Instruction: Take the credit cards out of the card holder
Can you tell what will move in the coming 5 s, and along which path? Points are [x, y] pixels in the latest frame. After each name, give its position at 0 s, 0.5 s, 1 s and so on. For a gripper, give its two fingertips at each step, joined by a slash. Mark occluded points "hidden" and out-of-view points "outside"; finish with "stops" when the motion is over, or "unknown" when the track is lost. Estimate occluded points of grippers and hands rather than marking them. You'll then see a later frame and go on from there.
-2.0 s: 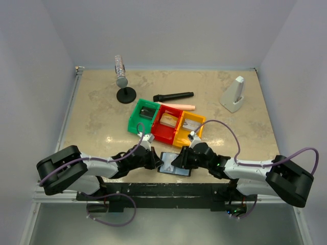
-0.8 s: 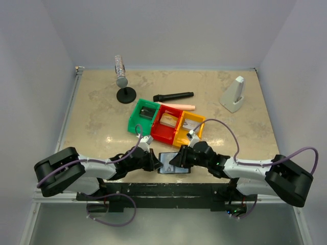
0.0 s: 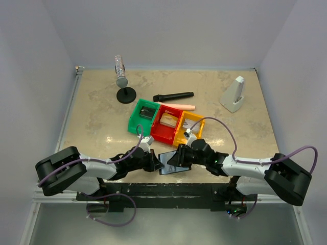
silver credit card: [169, 163] [170, 163] [170, 163] [171, 162] [172, 162] [173, 161] [178, 160] [182, 156] [178, 162] [175, 168] [175, 171]
robot's left gripper: [163, 165]/[163, 165] [163, 165]/[163, 165] [163, 165]/[163, 165] [162, 165]/[162, 165] [162, 165]/[162, 165] [161, 165]/[161, 165] [161, 164]/[161, 164] [163, 153]/[167, 155] [164, 153]/[167, 158] [166, 156]/[166, 161] [169, 164]/[169, 166]
robot's right gripper: [167, 163]/[170, 163] [169, 162]/[172, 162] [171, 162]/[173, 162] [172, 162]/[173, 162] [173, 161]/[173, 161] [174, 161]/[174, 161] [179, 161]/[179, 161] [186, 155]/[186, 155] [180, 162]/[180, 162] [176, 168]/[176, 168] [177, 171]/[177, 171]

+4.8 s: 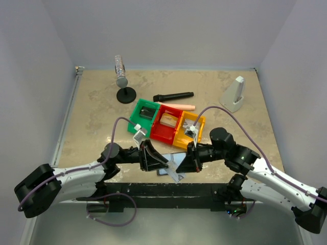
silver credit card: [175, 171] [174, 169] [171, 151] [168, 144] [167, 140] [167, 141] [168, 142] [176, 140] [192, 135] [193, 133] [190, 126]
robot's left gripper: [169, 162]/[168, 165] [169, 163]/[169, 163] [162, 147]/[162, 147] [159, 139]/[159, 139] [159, 138]/[159, 138] [159, 139]/[159, 139] [160, 140]/[160, 140] [159, 140]/[159, 140] [149, 139]/[150, 139] [148, 142]/[149, 142] [148, 143]/[150, 142]
robot's right gripper: [177, 170]/[177, 170] [177, 171]/[178, 167] [186, 155]/[192, 150] [179, 151]/[184, 148] [177, 148]/[180, 146] [175, 147]/[178, 146] [174, 146]/[176, 145] [179, 146]/[179, 146] [199, 140]/[199, 140] [197, 135]/[197, 135] [193, 128]/[193, 128]

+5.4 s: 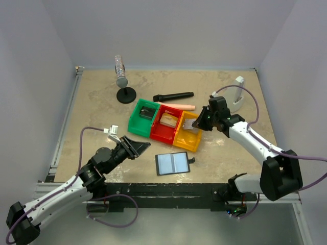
robot's left gripper: [148, 144]/[150, 143] [148, 145]/[150, 144] [148, 145]/[150, 145] [149, 145]/[151, 145] [149, 145]/[151, 145] [150, 145]/[152, 145] [149, 145]/[151, 145] [147, 147]/[149, 147] [146, 147]/[148, 147] [127, 141]/[140, 138] [115, 147]/[131, 143]
robot's right gripper: [193, 125]/[193, 125] [195, 124]/[195, 124] [195, 123]/[195, 123] [195, 123]/[197, 124] [196, 123]/[199, 124] [196, 123]/[196, 123] [192, 132]/[192, 132] [192, 133]/[192, 133] [193, 132]/[193, 132] [196, 128]/[205, 128] [200, 142]/[216, 140]

